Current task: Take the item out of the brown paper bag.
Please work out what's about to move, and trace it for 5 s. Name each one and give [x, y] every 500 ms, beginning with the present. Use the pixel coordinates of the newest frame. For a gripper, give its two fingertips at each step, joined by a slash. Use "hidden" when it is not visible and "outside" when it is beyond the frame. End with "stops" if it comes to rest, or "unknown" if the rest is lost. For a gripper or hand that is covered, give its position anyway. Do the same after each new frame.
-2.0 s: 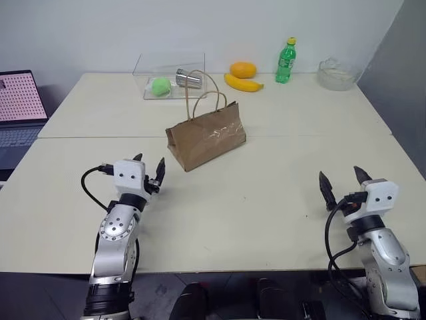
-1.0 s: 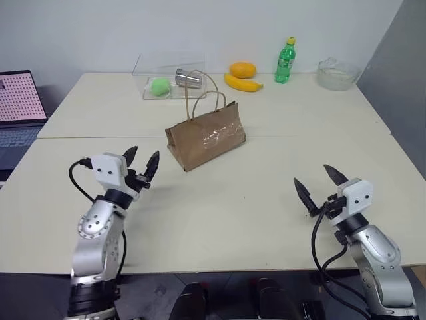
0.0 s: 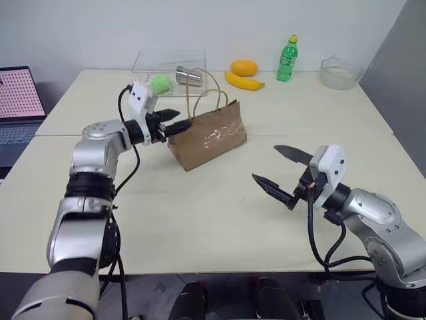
brown paper bag: [206, 134] [206, 134] [206, 134] [206, 132] [217, 130] [227, 133] [222, 136] [220, 139] [220, 139] [218, 143] [217, 143]
left gripper: [180, 113]/[192, 123] [195, 99]/[207, 111] [201, 83]/[212, 94] [208, 82]/[212, 86] [227, 71]/[230, 74] [236, 71]/[239, 74] [231, 79]/[233, 82] [226, 86]/[228, 89] [228, 86]/[230, 89] [220, 97]/[226, 105] [198, 107]/[206, 127]
right gripper: [273, 147]/[252, 174] [268, 143]/[248, 174] [268, 142]/[247, 172] [268, 137]/[248, 169] [278, 145]/[257, 179] [289, 144]/[265, 176] [295, 139]/[268, 170] [298, 136]/[270, 166] [294, 139]/[268, 169] [293, 141]/[267, 171] [288, 147]/[264, 177]

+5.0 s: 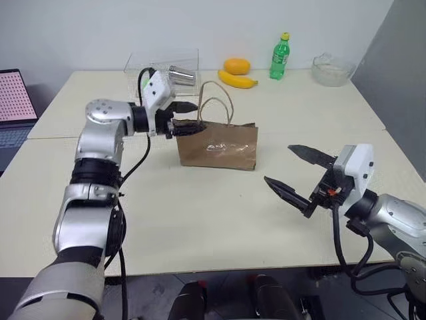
brown paper bag: [217, 143] [216, 146] [215, 150] [210, 161] [212, 168] [213, 175] [214, 181] [214, 181] [214, 180] [215, 173] [215, 172]
left gripper: [198, 107]/[206, 127] [191, 134]/[202, 153] [184, 160]/[197, 180] [176, 193]/[190, 214] [186, 198]/[193, 225] [196, 204]/[197, 235] [206, 208]/[200, 243] [211, 208]/[208, 234] [220, 203]/[220, 207] [223, 179]/[226, 183] [223, 179]/[226, 183]
right gripper: [288, 147]/[264, 177] [270, 148]/[254, 169] [253, 150]/[245, 161] [240, 162]/[238, 165] [246, 178]/[243, 190] [252, 193]/[247, 215] [258, 211]/[252, 241] [256, 217]/[253, 248] [245, 219]/[242, 251] [226, 213]/[222, 244] [212, 219]/[206, 246]

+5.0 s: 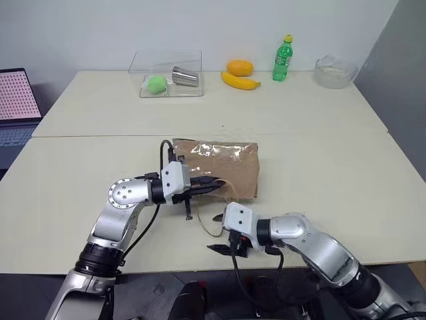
brown paper bag: [215, 172] [218, 167] [219, 164] [221, 162] [222, 159] [224, 165] [226, 167] [228, 171] [226, 169] [223, 167] [221, 165]
red ketchup bottle: hidden hidden hidden hidden [222, 160] [222, 165] [223, 167] [225, 171] [223, 169] [220, 166] [217, 163]
left gripper: [223, 179]/[226, 183] [229, 167]/[232, 171] [230, 148]/[233, 151] [232, 124]/[234, 127] [233, 101]/[235, 103] [242, 112]/[245, 115] [242, 106]/[245, 109] [243, 103]/[246, 106] [237, 99]/[239, 102] [229, 95]/[232, 98] [222, 91]/[225, 94]
right gripper: [212, 219]/[206, 246] [216, 223]/[214, 226] [220, 217]/[217, 226] [226, 210]/[221, 226] [232, 203]/[224, 225] [253, 173]/[242, 210] [222, 167]/[218, 183] [218, 163]/[216, 185] [217, 161]/[215, 183] [216, 158]/[215, 181] [216, 155]/[214, 179]

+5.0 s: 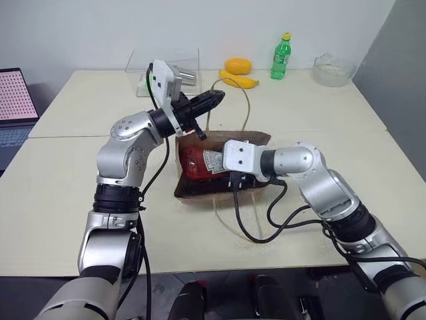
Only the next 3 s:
brown paper bag: [221, 165] [221, 159] [222, 158] [222, 158] [223, 157] [223, 151] [227, 151]
red ketchup bottle: [217, 163] [210, 141] [301, 123] [322, 157] stops
left gripper: [222, 91]/[225, 94] [224, 88]/[226, 91] [223, 89]/[226, 92] [226, 91]/[229, 93] [226, 93]/[229, 95] [201, 88]/[219, 111] [132, 125]/[162, 135]
right gripper: [216, 155]/[214, 179] [214, 129]/[209, 166] [304, 116]/[294, 140] [324, 148]/[317, 168] [311, 145]/[294, 175] [288, 141]/[261, 167] [317, 145]/[284, 161]

